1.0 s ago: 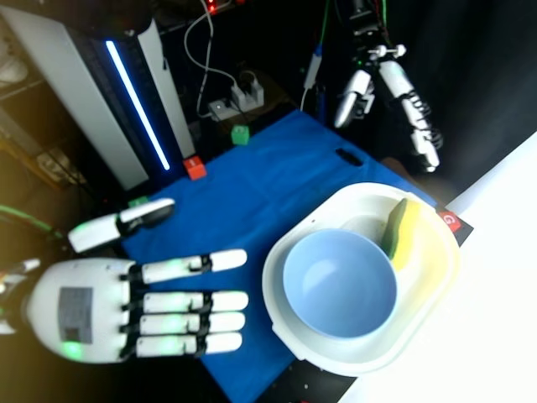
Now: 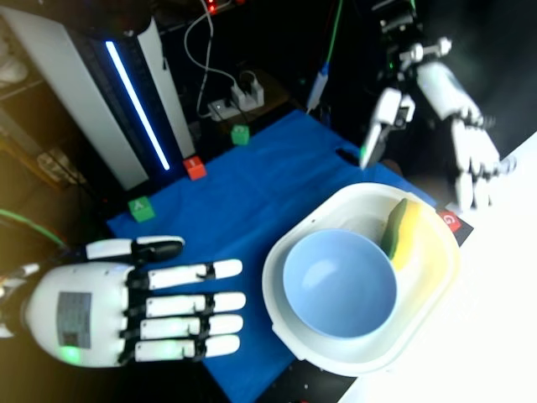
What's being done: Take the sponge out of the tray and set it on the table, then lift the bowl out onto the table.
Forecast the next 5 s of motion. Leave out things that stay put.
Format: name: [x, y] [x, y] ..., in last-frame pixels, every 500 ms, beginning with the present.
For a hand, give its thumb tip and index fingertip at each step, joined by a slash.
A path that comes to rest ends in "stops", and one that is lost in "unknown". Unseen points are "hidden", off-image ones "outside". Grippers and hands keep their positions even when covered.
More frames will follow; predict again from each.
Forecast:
yellow and green sponge: [401, 233] [401, 233] [401, 233] [379, 202] [357, 172] [308, 143] [293, 156] stops
left robot hand: [183, 244]/[241, 266] [187, 243]/[246, 266] [190, 243]/[247, 265] [191, 239]/[247, 260] [193, 234]/[248, 254] [194, 233]/[249, 252] [196, 232]/[250, 249] [196, 231]/[253, 248] [196, 230]/[257, 251] [231, 209]/[311, 221] [269, 227]/[340, 242]
right robot hand: [363, 167]/[465, 208] [378, 192]/[440, 232] [387, 211]/[422, 241] [370, 181]/[393, 202] [352, 150]/[365, 162] [308, 123]/[313, 133] [294, 136]/[306, 154] [303, 136]/[340, 167] [336, 131]/[397, 149] [330, 142]/[391, 163] [326, 145]/[385, 167]

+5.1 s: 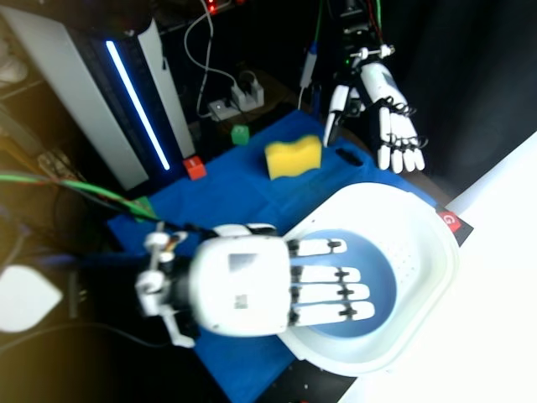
light blue bowl: [340, 283] [343, 285] [353, 292] [331, 301] [332, 269] [294, 210] [246, 171] [236, 199] [239, 181] stops
white perforated tray: [360, 279] [360, 279] [360, 281] [352, 289] stops
left robot hand: [276, 230]/[346, 246] [295, 243]/[357, 259] [312, 245]/[348, 262] [314, 229]/[338, 248] [313, 202]/[337, 221] [268, 142]/[287, 161] [220, 117]/[238, 135] [208, 158]/[229, 171] [196, 141]/[247, 153] [178, 130]/[250, 138] [166, 128]/[243, 137]
right robot hand: [326, 145]/[383, 168] [321, 146]/[373, 174] [324, 149]/[375, 174] [324, 148]/[372, 174] [325, 147]/[372, 172] [321, 143]/[366, 167] [320, 135]/[368, 158] [320, 135]/[368, 158] [320, 135]/[368, 158] [319, 132]/[367, 154] [315, 128]/[365, 149]

